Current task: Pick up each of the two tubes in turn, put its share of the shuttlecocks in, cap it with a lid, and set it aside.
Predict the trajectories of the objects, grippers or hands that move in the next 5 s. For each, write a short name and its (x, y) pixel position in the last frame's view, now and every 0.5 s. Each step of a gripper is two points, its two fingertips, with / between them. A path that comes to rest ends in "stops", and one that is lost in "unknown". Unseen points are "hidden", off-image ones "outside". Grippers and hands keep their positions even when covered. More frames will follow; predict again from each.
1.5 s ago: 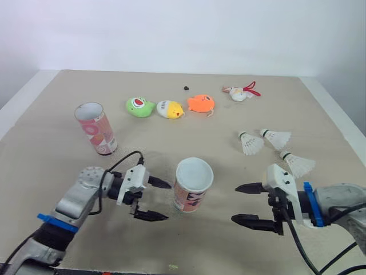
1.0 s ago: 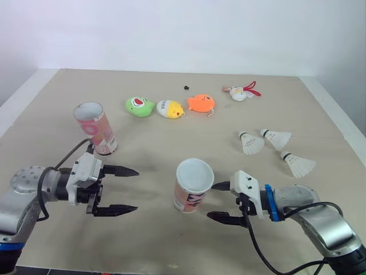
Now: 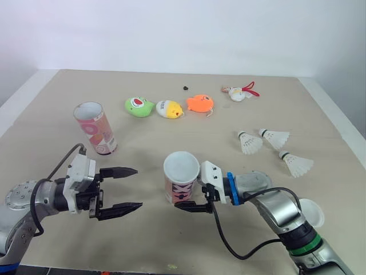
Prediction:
pink capped tube with dark markings: (181, 178) (244, 160) (307, 143) (358, 135) (356, 164) (359, 174) (361, 178) stops
left gripper: (138, 172)/(143, 204) (162, 161)/(167, 193) (186, 151)/(192, 181) (209, 142)/(214, 172) (222, 140)/(227, 170) (224, 140)/(229, 170) (224, 141)/(229, 171) (219, 144)/(225, 174) (186, 155)/(195, 180) (141, 156)/(159, 173) (107, 151)/(130, 159)
right gripper: (181, 179)/(174, 205) (239, 158)/(236, 177) (298, 137)/(297, 149) (345, 126)/(345, 133) (344, 159)/(339, 166) (345, 168)/(335, 177) (355, 174)/(341, 184) (359, 176)/(338, 188) (319, 173)/(303, 182) (224, 161)/(216, 184) (207, 151)/(198, 173)

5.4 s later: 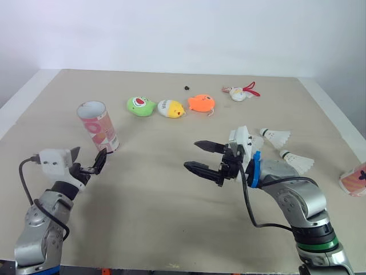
pink tube with swirl pattern: (98, 127) (98, 127) (98, 126) (98, 124) (138, 139) (165, 162) (173, 166) (177, 170) (172, 169) (163, 172) (162, 171)
white shuttlecock: (250, 143) (250, 143) hidden (250, 143) (250, 143) (250, 143) (250, 143) (250, 142) (249, 142) (249, 141) (244, 139)
left gripper: (80, 147)/(106, 148) (87, 138)/(111, 142) (92, 132)/(116, 137) (94, 129)/(114, 133) (139, 141)/(149, 155) (161, 160)/(164, 182) (168, 165)/(172, 186) (172, 170)/(175, 190) (168, 168)/(169, 188) (157, 172)/(157, 191) (156, 171)/(156, 190)
right gripper: (194, 143)/(184, 164) (200, 138)/(187, 158) (203, 138)/(190, 158) (208, 136)/(193, 156) (229, 146)/(218, 168) (253, 164)/(238, 181) (266, 161)/(244, 173) (262, 156)/(238, 166) (249, 150)/(226, 159) (246, 144)/(226, 150) (241, 141)/(236, 144)

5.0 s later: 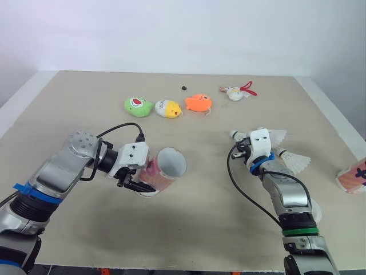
pink capped tube with dark markings: (357, 175) (353, 172) hidden hidden hidden hidden (363, 179) (362, 179) (362, 179) (362, 179) (359, 177)
white shuttlecock: (244, 139) (235, 133) (216, 140) (195, 151) (174, 162) (170, 165) (170, 166) (171, 167) (172, 169) (172, 170) (168, 171)
white shuttlecock: (294, 161) hidden hidden hidden hidden (298, 163) (298, 163) (295, 163) (290, 162) (285, 162) (239, 156)
right gripper: (241, 141)/(236, 144) (233, 139)/(226, 140) (220, 142)/(216, 153) (207, 147)/(205, 170) (193, 152)/(194, 186) (257, 142)/(242, 161) (300, 158)/(276, 167) (301, 171)/(280, 177) (292, 169)/(278, 173) (283, 167)/(275, 168) (239, 163)/(234, 166)

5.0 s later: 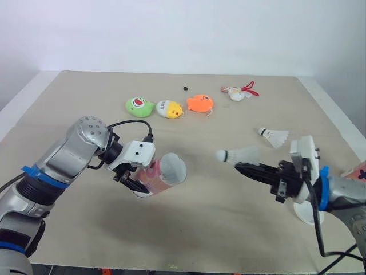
white shuttlecock: (239, 156) (201, 162) (188, 163) (184, 161) (172, 165) (169, 166) (169, 166) (169, 166) (169, 166) (169, 166) hidden
white shuttlecock: (274, 137) (276, 137) (277, 138) (278, 139) (278, 139) (276, 138) (274, 136) (271, 135) (253, 123) (214, 147) (186, 158)
right gripper: (239, 163)/(234, 166) (201, 170)/(198, 175) (188, 162)/(184, 180) (193, 156)/(193, 186) (229, 144)/(220, 167) (286, 157)/(267, 167) (286, 144)/(271, 150) (270, 137)/(264, 141) (249, 130)/(245, 132) (214, 154)/(211, 158) (185, 160)/(186, 171)

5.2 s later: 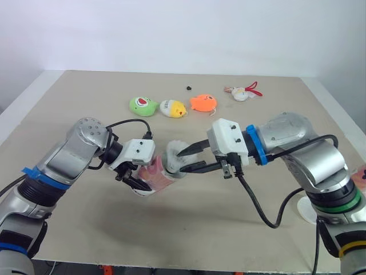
pink tube with swirl pattern: (160, 172) (160, 172) (171, 174) (180, 176) (176, 179) (168, 176) (167, 176) (165, 176) (173, 174) (186, 170) (187, 171)
white shuttlecock: (180, 158) (172, 164) (179, 164) (184, 164) (183, 169) (178, 167) (176, 168) (174, 168) (180, 165) (189, 160) (188, 162)
left gripper: (154, 172)/(152, 190) (154, 172)/(153, 190) (167, 173)/(167, 193) (177, 176)/(177, 196) (172, 179)/(170, 199) (164, 177)/(160, 196) (163, 176)/(158, 196) (161, 175)/(156, 195) (169, 173)/(167, 193) (183, 168)/(185, 191) (184, 170)/(187, 192)
right gripper: (177, 155)/(180, 170) (195, 137)/(200, 172) (225, 139)/(223, 167) (242, 142)/(236, 161) (208, 149)/(208, 153) (185, 158)/(185, 162) (175, 158)/(176, 163) (166, 159)/(167, 163) (200, 140)/(199, 144) (242, 127)/(240, 130) (272, 146)/(265, 155)

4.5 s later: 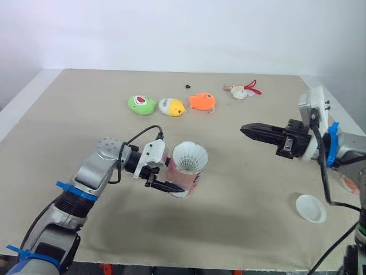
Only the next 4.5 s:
pink capped tube with dark markings: (363, 178) hidden hidden hidden (360, 176) (359, 175) (358, 175) (359, 176) (357, 173) (354, 170)
white plastic lid: (311, 209) (311, 209) (311, 209) (311, 209) (310, 208) (308, 207) (293, 196) (243, 150) (213, 147) (190, 155)
right gripper: (242, 127)/(240, 130) (272, 146)/(265, 155) (303, 165)/(289, 179) (320, 181)/(304, 197) (320, 191)/(306, 202) (315, 195)/(307, 201) (296, 184)/(293, 187) (243, 131)/(241, 137) (210, 131)/(209, 136) (183, 146)/(184, 150)

